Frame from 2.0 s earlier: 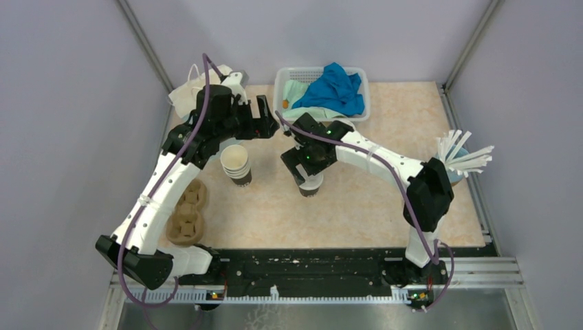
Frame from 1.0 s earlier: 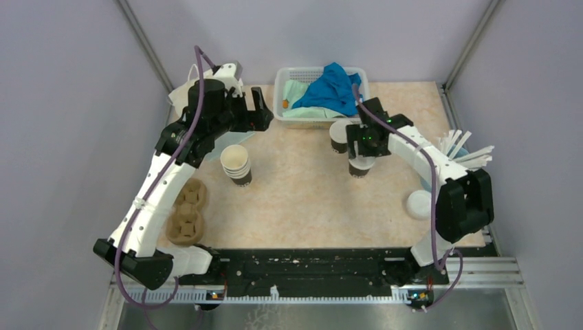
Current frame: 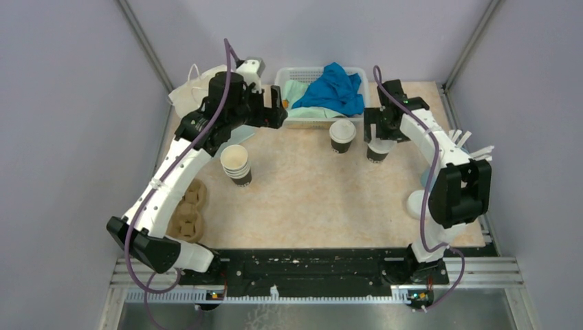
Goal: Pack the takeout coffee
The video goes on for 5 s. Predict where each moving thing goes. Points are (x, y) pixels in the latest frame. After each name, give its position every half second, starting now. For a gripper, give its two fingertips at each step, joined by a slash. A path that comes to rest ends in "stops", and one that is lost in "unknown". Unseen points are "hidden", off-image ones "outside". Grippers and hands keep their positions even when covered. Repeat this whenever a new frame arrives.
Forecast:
robot's left gripper: (259, 109)/(285, 113) (236, 142)/(263, 137) (210, 169)/(237, 156) (179, 180)/(189, 165) (198, 195)/(206, 187) (197, 190)/(205, 184) (198, 189)/(204, 185) (198, 188)/(201, 186) (191, 184)/(192, 184) (186, 182)/(193, 179) (202, 202)/(208, 199)
robot's right gripper: (370, 141)/(397, 141) (324, 165)/(349, 156) (328, 182)/(353, 173) (332, 184)/(356, 174) (331, 176)/(355, 163) (331, 182)/(354, 169) stops

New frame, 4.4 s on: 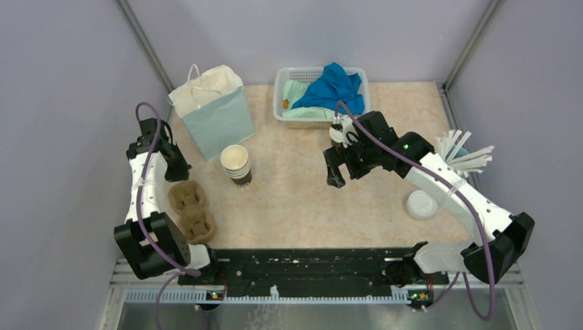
brown pulp cup carrier: (191, 211) (192, 212) (193, 212) (192, 212) (192, 199) (192, 198) (190, 191) (193, 174) (201, 153) (208, 155) (210, 155)
brown pulp cup carrier: (191, 214) (192, 214) (193, 214) (193, 214) (207, 196) stops
robot's left gripper: (187, 178)/(187, 178) (202, 200)/(207, 197) (197, 207)/(203, 204) (199, 206)/(199, 206) (191, 192)/(191, 192) (187, 191)/(187, 191) (180, 182)/(180, 182) (188, 167)/(188, 167) (196, 153)/(196, 153) (205, 154)/(205, 154) (206, 154)/(206, 154)
robot's right gripper: (329, 181)/(351, 168) (329, 181)/(351, 168) (329, 181)/(351, 168) (329, 181)/(351, 168) (329, 182)/(351, 168) (328, 182)/(351, 168) (328, 182)/(351, 169) (318, 182)/(336, 169) (259, 212)/(268, 189) (244, 189)/(251, 171) (240, 188)/(246, 177)

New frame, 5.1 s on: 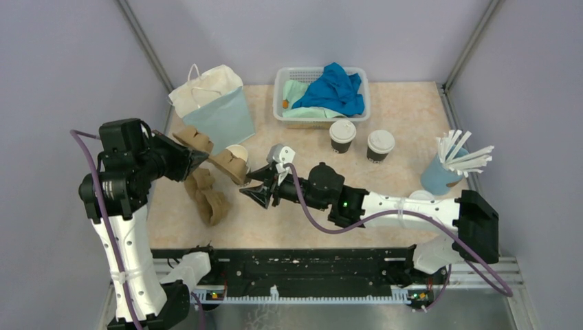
brown pulp cup carrier: (210, 155) (207, 153) (295, 110) (318, 118) (318, 126) (319, 127) (323, 127) stops
brown pulp cup carrier: (208, 196) (208, 196) (208, 196) (208, 196) (208, 196) (195, 202) (184, 213) (190, 211) stops
robot's left gripper: (206, 154)/(206, 154) (205, 152)/(205, 152) (191, 196)/(205, 175) (192, 197)/(205, 182) (192, 178)/(204, 169) (191, 180)/(196, 177) (168, 199)/(182, 193) (164, 140)/(186, 126) (181, 95)/(205, 90) (188, 108)/(203, 89) (205, 104)/(208, 88)
robot's right gripper: (240, 188)/(246, 175) (237, 177)/(238, 175) (310, 134)/(310, 134) (351, 134)/(352, 134) (354, 140)/(354, 140) (354, 141)/(354, 141) (360, 141)/(360, 140) stops

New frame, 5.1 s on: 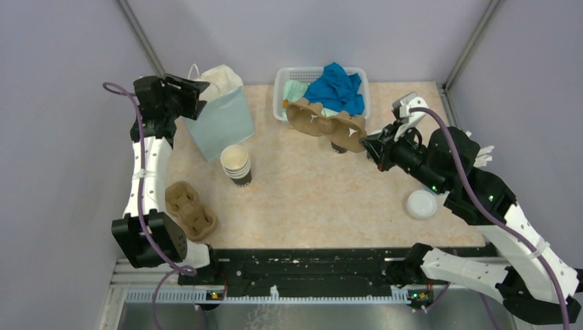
brown pulp cup carrier: (326, 124) (328, 123) (331, 121) (354, 107) (405, 75) (405, 91) (404, 108) (401, 110) (403, 110) (409, 109) (394, 121)
light blue paper bag: (213, 111) (213, 111) (217, 102) (242, 82) (295, 68) (293, 100) (291, 134) (322, 117) (326, 118) (336, 154) (331, 162)
robot's left gripper: (204, 100)/(207, 83) (202, 92)/(203, 73) (204, 72)/(204, 72) outside outside (295, 39)/(295, 39) (310, 59)/(310, 59) (312, 50)/(312, 50) (329, 66)/(329, 66) (341, 92)/(341, 92) (326, 139)/(327, 136)
robot's right gripper: (362, 137)/(362, 137) (364, 137)/(365, 136) (366, 136)/(366, 136) (380, 131)/(380, 130) (438, 109)/(439, 108) (437, 128)/(437, 128) (436, 140)/(436, 140) (433, 141)/(433, 141) (434, 141)/(434, 141) (440, 142)/(440, 142) (421, 149)/(421, 149)

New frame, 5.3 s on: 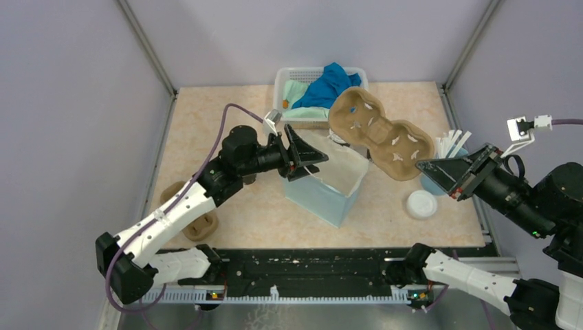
brown pulp cup carrier: (381, 134) (368, 152) (355, 171) (338, 176) (337, 170) (335, 166) (330, 164) (320, 163) (316, 161) (321, 181) (321, 183)
robot's left gripper: (319, 167)/(327, 156) (289, 169)/(304, 164) (303, 163)/(309, 160) (298, 178)/(298, 178) (297, 182)/(297, 182) (297, 184)/(297, 184) (298, 190)/(298, 190) (297, 198)/(297, 198) (297, 197)/(297, 197) stops
robot's right gripper: (417, 160)/(417, 160) (409, 204)/(409, 204) (404, 201)/(404, 201) (370, 192)/(370, 193) (365, 184)/(365, 184) (360, 178)/(360, 178) (351, 170)/(352, 171) (339, 168)/(339, 168) (338, 170)/(338, 170) (344, 165)/(356, 181) (351, 167)/(372, 179)

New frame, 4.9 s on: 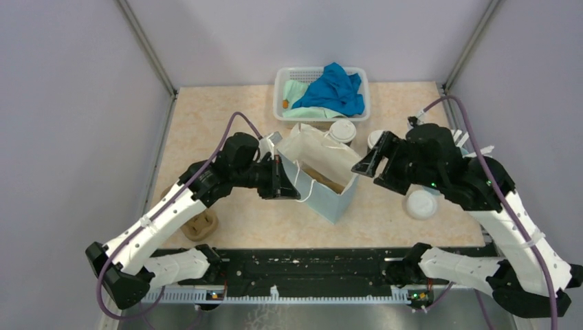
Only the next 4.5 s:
brown pulp cup carrier: (321, 183) (327, 179) (327, 180) (302, 200) (286, 213) (286, 213) (286, 213) (286, 210) (304, 170) (311, 165)
light blue paper bag: (320, 171) (325, 170) (324, 173) (298, 193) (281, 206) (281, 206) (281, 206) (282, 201) (300, 159) (308, 164)
robot's left gripper: (300, 196)/(300, 196) (306, 189)/(306, 189) (311, 171)/(311, 171) (299, 182)/(311, 176) (248, 161)/(269, 157) (234, 189)/(256, 184) (239, 176)/(255, 175) (254, 162)/(256, 162) (276, 129)/(276, 129) (279, 143)/(279, 143)
robot's right gripper: (354, 167)/(374, 178) (358, 170)/(361, 170) (358, 144)/(359, 144) (357, 164)/(367, 165) (333, 163)/(354, 165) (318, 191)/(337, 190) (321, 187)/(336, 186) (323, 181)/(331, 180) (335, 140)/(335, 140) (334, 141)/(337, 140)

